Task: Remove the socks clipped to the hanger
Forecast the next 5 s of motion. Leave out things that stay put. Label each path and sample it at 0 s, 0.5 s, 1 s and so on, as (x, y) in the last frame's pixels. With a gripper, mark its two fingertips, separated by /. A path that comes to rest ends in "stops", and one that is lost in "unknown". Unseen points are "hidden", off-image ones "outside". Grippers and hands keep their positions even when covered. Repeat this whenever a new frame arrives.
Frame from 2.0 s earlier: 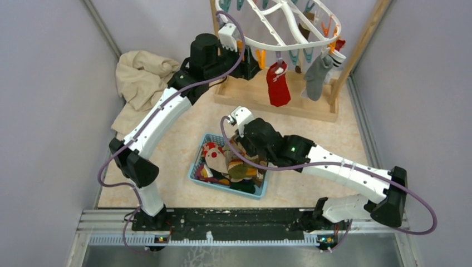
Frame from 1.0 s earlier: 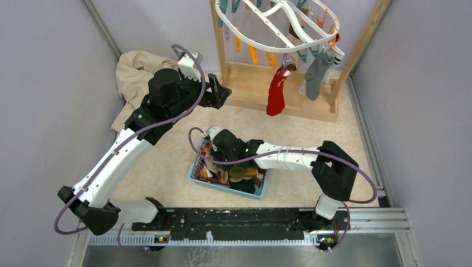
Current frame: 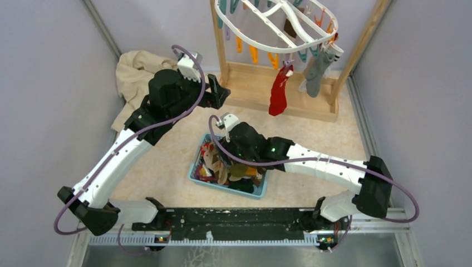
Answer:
robot's left gripper: (210, 85)/(229, 91) (210, 86)/(230, 91) (212, 86)/(232, 92) (222, 89)/(240, 95) (221, 90)/(239, 95) (221, 91)/(239, 97) (220, 91)/(239, 97) stops
robot's right gripper: (220, 158)/(232, 148) (238, 173)/(246, 167) (235, 155)/(249, 147) (267, 119)/(285, 117) (277, 121)/(296, 121) (269, 114)/(288, 113) (268, 100)/(284, 100) (276, 98)/(279, 98) (267, 104)/(268, 104) (251, 104)/(253, 103) (270, 98)/(295, 96)

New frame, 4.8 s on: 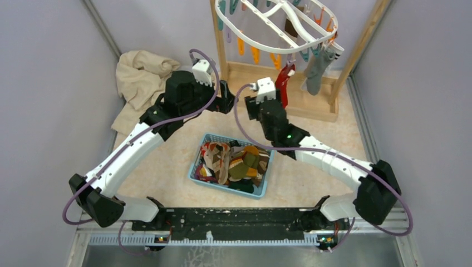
red sock: (283, 86) (280, 87) (282, 85) (285, 83) (284, 82) (281, 81) (274, 80) (272, 81) (279, 82) (270, 85) (264, 85)
brown and beige sock: (292, 27) (288, 30) (287, 31) (286, 32) (286, 32) (285, 33) (284, 32) (289, 31) (296, 33) (301, 38) (301, 39)
robot's right gripper: (253, 101)/(270, 97) (283, 97)/(306, 98) (278, 101)/(301, 100) (276, 98)/(297, 97) (283, 97)/(290, 97) (283, 100)/(284, 100) (264, 97)/(265, 97) (253, 94)/(254, 94) (256, 112)/(269, 107) (279, 109)/(293, 107) (276, 103)/(287, 101)

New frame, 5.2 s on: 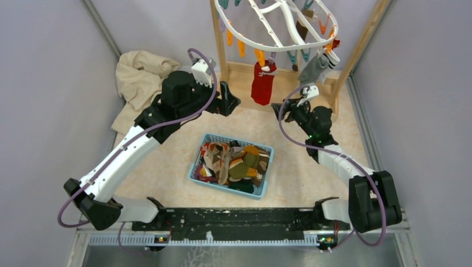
red sock: (263, 83) (268, 85) (268, 84) (268, 83) (269, 85) (262, 84) (256, 78) (249, 76) (248, 77) (254, 80) (258, 83)
robot's left gripper: (221, 94)/(240, 101) (220, 94)/(239, 101) (219, 93)/(239, 100) (219, 94)/(239, 101) (219, 95)/(239, 102) (224, 80)/(243, 87) (219, 72)/(240, 78) (203, 66)/(227, 72) (206, 68)/(229, 74) (226, 72)/(246, 79) (242, 72)/(261, 79)
robot's right gripper: (273, 103)/(283, 99) (266, 96)/(275, 91) (263, 97)/(272, 92) (263, 96)/(271, 91) (268, 95)/(270, 95) (257, 99)/(257, 99) (247, 97)/(247, 97) (235, 91)/(235, 91) (243, 97)/(243, 97) (252, 101)/(252, 101) (257, 102)/(258, 102)

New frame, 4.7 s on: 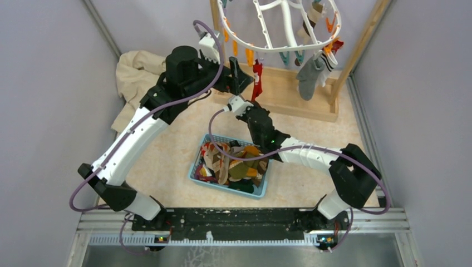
robot's left gripper: (233, 72)/(253, 79) (250, 71)/(268, 78) (257, 61)/(276, 68) (257, 62)/(277, 69) (258, 57)/(278, 63) (256, 56)/(275, 62) (258, 58)/(276, 64) (258, 57)/(274, 61) (255, 57)/(273, 62) (240, 53)/(259, 56) (231, 48)/(250, 51)
robot's right gripper: (254, 102)/(254, 101) (258, 102)/(258, 102) (260, 102)/(261, 102) (261, 102)/(261, 102) (259, 103)/(259, 103) (257, 104)/(257, 104) (258, 104)/(258, 104) (254, 105)/(254, 105) (251, 107)/(256, 103) (256, 108)/(269, 101) (285, 59)/(299, 60)

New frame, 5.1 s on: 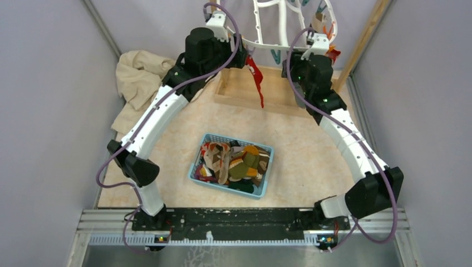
red sock: (256, 78) (261, 79) (266, 80) (295, 85) (302, 84) (287, 82) (273, 80) (263, 72) (269, 80) (280, 84) (284, 86)
grey sock: (303, 83) (306, 81) (308, 79) (320, 66) (320, 61) (312, 67) (311, 73) (313, 72) (314, 72) (312, 71) (311, 69)
brown and beige sock: (313, 38) (310, 38) (306, 38) (278, 37) (267, 36) (281, 32) (292, 30) (293, 31) (292, 30) (287, 30) (280, 31)
white sock with black stripes: (322, 75) (322, 75) (323, 74) hidden hidden hidden hidden hidden (332, 55) (329, 54) (324, 52)
robot's left gripper: (227, 49)/(246, 51) (217, 48)/(235, 49) (212, 39)/(232, 41) (207, 48)/(226, 50) (207, 51)/(226, 53) (206, 54)/(226, 55) (202, 55)/(221, 57) (201, 55)/(220, 56) (200, 55)/(220, 56) (200, 55)/(220, 57) (214, 55)/(235, 59)
robot's right gripper: (285, 61)/(298, 62) (298, 57)/(310, 60) (309, 48)/(322, 52) (321, 43)/(330, 49) (316, 41)/(323, 45) (301, 44)/(309, 46) (286, 50)/(294, 50) (270, 52)/(279, 50) (266, 55)/(275, 53) (290, 64)/(304, 64) (314, 49)/(326, 53)

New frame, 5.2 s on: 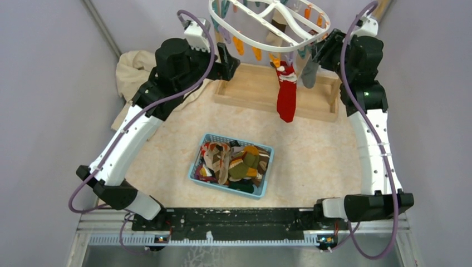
red sock: (287, 91) (285, 77) (281, 83) (281, 82) (281, 82) (280, 81) (281, 78) (282, 75) (283, 73) (269, 79) (262, 81)
robot's left gripper: (219, 57)/(240, 61) (228, 62)/(249, 67) (227, 62)/(248, 67) (226, 63)/(248, 68) (225, 65)/(248, 70) stops
robot's right gripper: (312, 46)/(323, 49) (292, 82)/(301, 81) (284, 75)/(294, 73) (282, 83)/(292, 79) (282, 83)/(293, 80) (276, 89)/(287, 83) (272, 91)/(283, 86) (273, 85)/(285, 78) (280, 79)/(280, 79) (262, 90)/(262, 90) (245, 102)/(246, 102)

